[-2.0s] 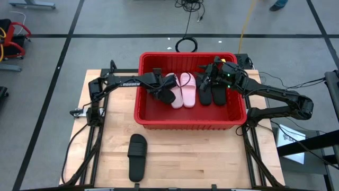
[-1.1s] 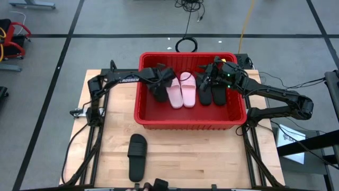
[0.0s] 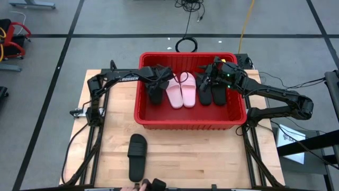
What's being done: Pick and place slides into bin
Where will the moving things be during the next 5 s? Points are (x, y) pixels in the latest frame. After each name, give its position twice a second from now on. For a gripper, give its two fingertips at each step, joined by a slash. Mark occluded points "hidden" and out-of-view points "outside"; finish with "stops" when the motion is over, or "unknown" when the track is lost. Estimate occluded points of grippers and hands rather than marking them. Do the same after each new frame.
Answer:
left gripper: (154, 83)/(154, 87) (154, 82)/(155, 92) (157, 79)/(159, 89) (158, 79)/(157, 90) (151, 99)/(147, 110) (144, 128)/(137, 136) (142, 151)/(133, 157) (141, 156)/(132, 159) (141, 157)/(132, 159) (141, 155)/(132, 158) (140, 152)/(133, 156)
right gripper: (198, 66)/(194, 73) (198, 66)/(194, 73) (198, 66)/(194, 73) (195, 71)/(191, 79) (189, 85)/(188, 93) (186, 102)/(186, 110) (186, 116)/(187, 124) (186, 118)/(187, 126) stops

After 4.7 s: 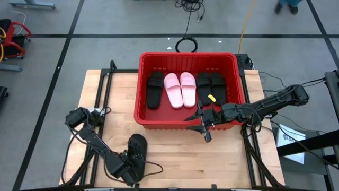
black slide sandal: (137, 158) (137, 157) (136, 158) (136, 160) (133, 158) (132, 154) (129, 133) (139, 109) (146, 89) (152, 78) (155, 79)
left gripper: (141, 154)/(132, 157) (139, 152)/(134, 155) (138, 152)/(135, 154) (138, 153)/(136, 154) (136, 150)/(133, 152) (136, 146)/(133, 148) (135, 126)/(132, 128) (143, 102)/(141, 105) (149, 83)/(148, 86) (154, 72)/(153, 75) (156, 74)/(155, 77)
right gripper: (184, 120)/(185, 128) (184, 120)/(185, 128) (184, 120)/(185, 128) (184, 120)/(185, 128) (184, 120)/(185, 128) (184, 120)/(185, 128) (183, 118)/(185, 126) (189, 102)/(188, 109) (195, 83)/(193, 91) (198, 74)/(195, 81) (199, 70)/(195, 76)

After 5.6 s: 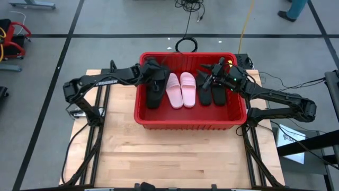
left gripper: (158, 78)/(157, 81) (157, 78)/(154, 81) (156, 78)/(154, 81) (156, 79)/(154, 81) (156, 79)/(154, 81) (155, 79)/(153, 82) (155, 78)/(153, 84) (155, 78)/(154, 87) (156, 78)/(155, 88) (156, 79)/(156, 90) (157, 81)/(156, 92)

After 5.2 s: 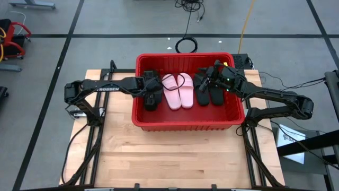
left gripper: (157, 81)/(157, 92) (153, 78)/(153, 88) (147, 73)/(149, 82) (146, 83)/(146, 92) (141, 93)/(141, 102) (133, 95)/(135, 104) (127, 93)/(128, 102) (120, 92)/(122, 100) (117, 92)/(118, 99) (118, 95)/(119, 102) (122, 99)/(122, 106)
right gripper: (198, 68)/(194, 75) (198, 69)/(194, 75) (197, 69)/(194, 75) (195, 77)/(194, 83) (200, 88)/(200, 94) (213, 96)/(215, 102) (228, 96)/(231, 102) (243, 96)/(246, 102) (247, 98)/(250, 103) (245, 100)/(248, 106) (244, 101)/(247, 107)

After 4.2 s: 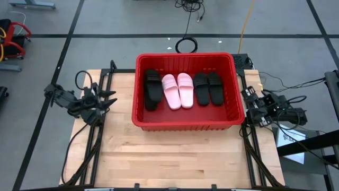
left gripper: (117, 92)/(118, 99) (120, 97)/(120, 103) (124, 100)/(124, 107) (126, 102)/(126, 109) (127, 102)/(127, 110) (130, 101)/(130, 108) (131, 104)/(130, 111) (132, 105)/(132, 112) stops
right gripper: (246, 99)/(249, 105) (244, 101)/(247, 107) (243, 101)/(246, 107) (242, 102)/(246, 108) (242, 101)/(245, 107) (242, 101)/(245, 107) (239, 103)/(242, 109) (231, 106)/(235, 112) (228, 107)/(231, 114) (224, 108)/(226, 116) (225, 108)/(227, 116)

